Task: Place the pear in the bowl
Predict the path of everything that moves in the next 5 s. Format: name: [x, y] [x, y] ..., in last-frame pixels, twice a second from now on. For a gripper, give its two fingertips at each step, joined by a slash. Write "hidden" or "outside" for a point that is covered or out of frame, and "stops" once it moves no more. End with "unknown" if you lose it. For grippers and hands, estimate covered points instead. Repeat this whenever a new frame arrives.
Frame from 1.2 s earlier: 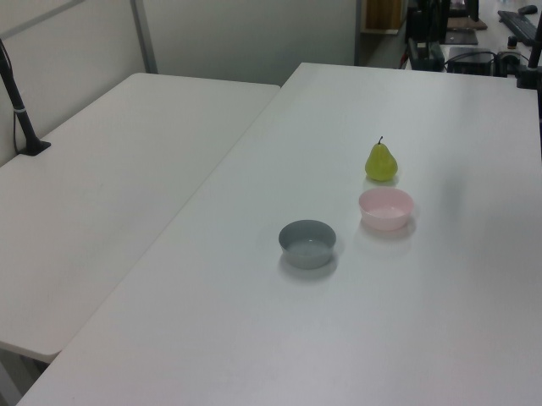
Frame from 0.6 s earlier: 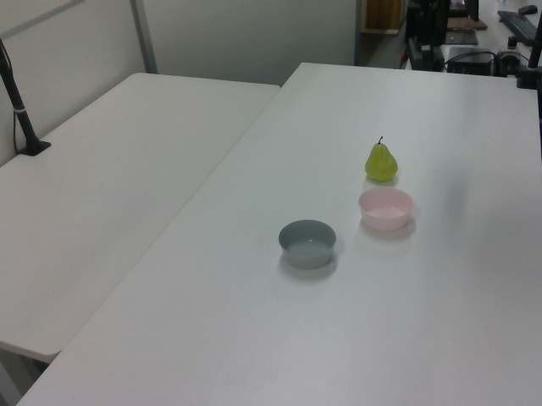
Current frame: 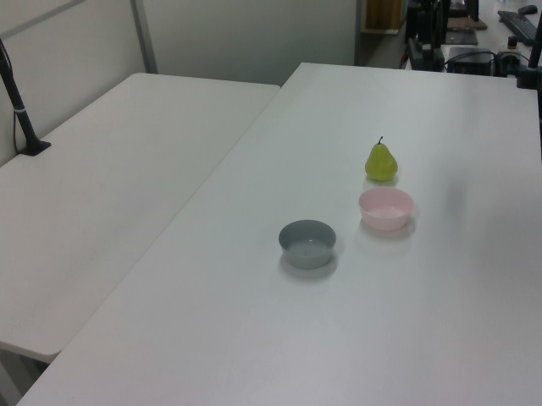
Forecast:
green pear: [381, 164] [381, 164] [381, 164] [381, 164] [381, 164] [381, 164] [382, 164] [385, 137] [388, 108] [384, 119] [378, 148]
gripper: [437, 47]/[430, 60] [439, 44]/[432, 56] [424, 60]/[422, 73] [411, 89]/[410, 105] [393, 128]/[393, 146] [387, 149]/[388, 168] [387, 157]/[388, 175] [385, 152]/[386, 168] [397, 98]/[396, 113] [387, 115]/[388, 131] [382, 141]/[385, 159]

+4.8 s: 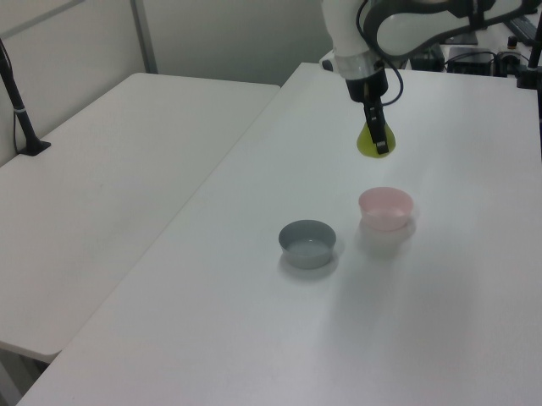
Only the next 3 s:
green pear: [376, 139] [383, 167] [388, 193] [382, 200] stops
gripper: [381, 134]/[384, 152] [387, 163]/[392, 182] [392, 187]/[397, 207] [389, 187]/[396, 212] [383, 171]/[389, 196] [397, 102]/[398, 124] [427, 53]/[418, 70]

